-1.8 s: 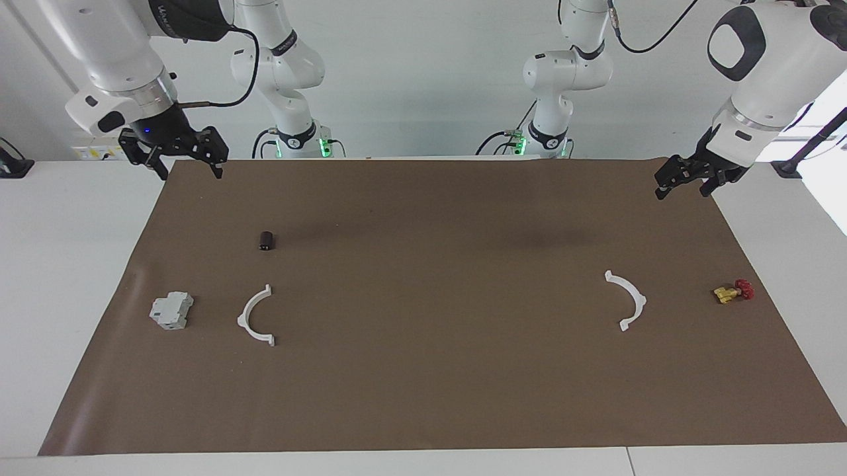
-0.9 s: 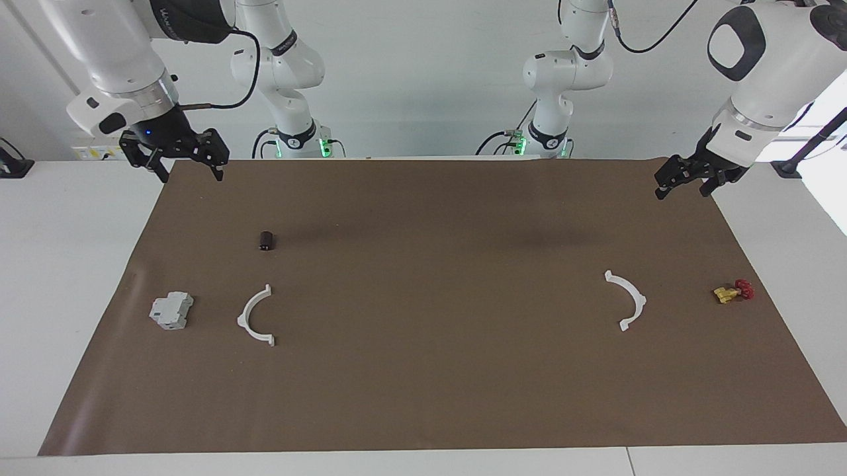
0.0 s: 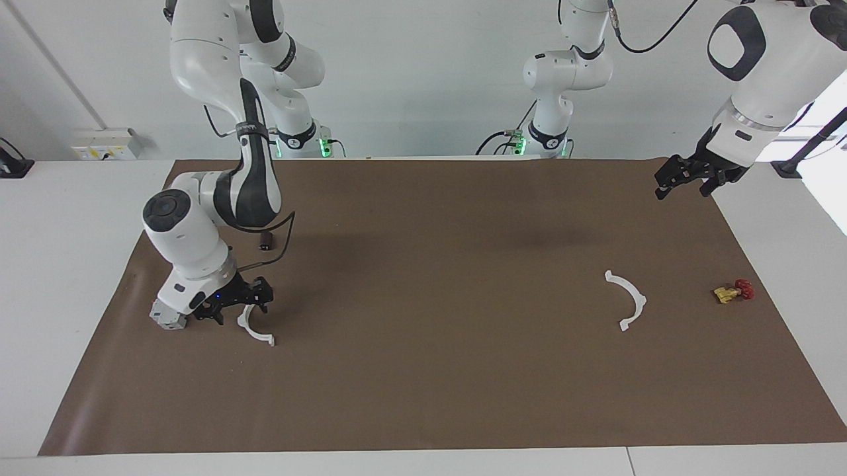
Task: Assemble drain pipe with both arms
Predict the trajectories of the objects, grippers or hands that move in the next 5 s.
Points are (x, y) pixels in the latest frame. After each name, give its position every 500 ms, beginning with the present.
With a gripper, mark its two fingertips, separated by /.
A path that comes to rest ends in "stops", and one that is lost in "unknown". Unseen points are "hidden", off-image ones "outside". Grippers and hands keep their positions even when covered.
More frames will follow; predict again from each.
white half-ring pipe clamp: (254, 316) (254, 316) (254, 316) (259, 313) (301, 304) (378, 298) (416, 295) stops
white half-ring pipe clamp: (629, 300) (629, 300) (629, 300) (629, 300) (629, 300) (629, 300) (629, 300) (629, 300) (607, 298) (564, 294) (522, 290)
robot's left gripper: (663, 195)/(705, 191) (663, 195)/(705, 191) (663, 195)/(705, 191) (663, 195)/(705, 191) (669, 199)/(711, 195) (656, 240)/(697, 237) (637, 289)/(675, 287) (630, 301)/(664, 300) (639, 302)/(647, 302) (618, 294)/(627, 294) (545, 286)/(554, 285)
robot's right gripper: (218, 317)/(261, 307) (235, 326)/(263, 318) (234, 325)/(259, 318) (241, 322)/(251, 319) (275, 313)/(284, 311) (398, 289)/(406, 289) (401, 297)/(409, 297) (398, 297)/(412, 297) (348, 287)/(389, 289) (232, 205)/(280, 208) (201, 177)/(249, 178)

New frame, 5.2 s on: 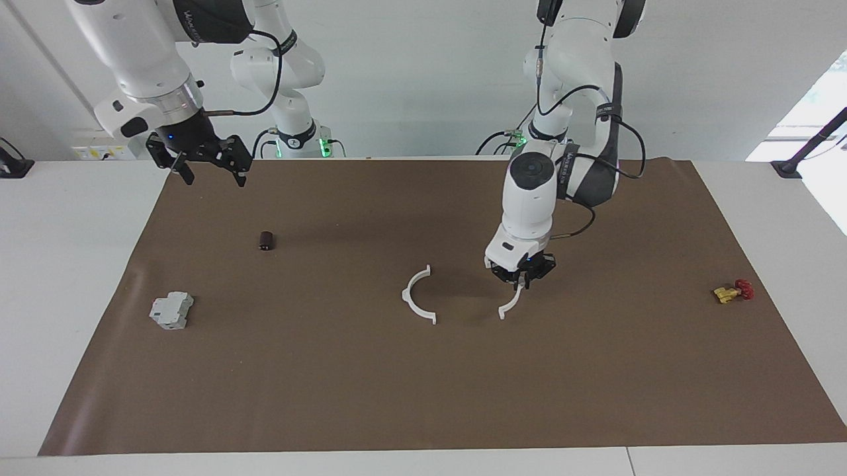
white half-ring pipe clamp: (507, 288) (477, 295) (460, 297) (452, 296) stops
robot's left gripper: (520, 287)/(529, 286) (482, 298)/(490, 298) (468, 301)/(477, 301) (462, 299)/(470, 299) (457, 297)/(464, 297) (457, 298)/(465, 298) (457, 298)/(465, 298) (445, 297)/(474, 298) (450, 292)/(487, 293) (533, 274)/(572, 268) (604, 249)/(644, 244)

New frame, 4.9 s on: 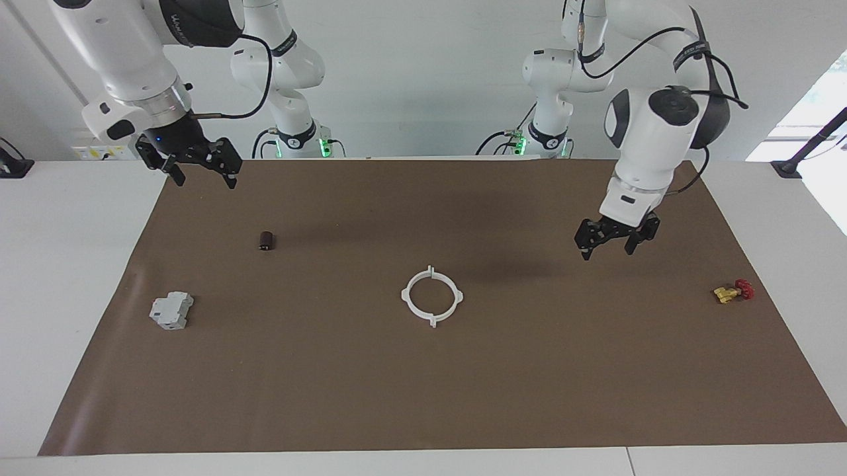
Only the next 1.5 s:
robot's left gripper: (590, 256)/(630, 250) (645, 222)/(687, 219) (670, 201)/(713, 197) (667, 196)/(709, 191)

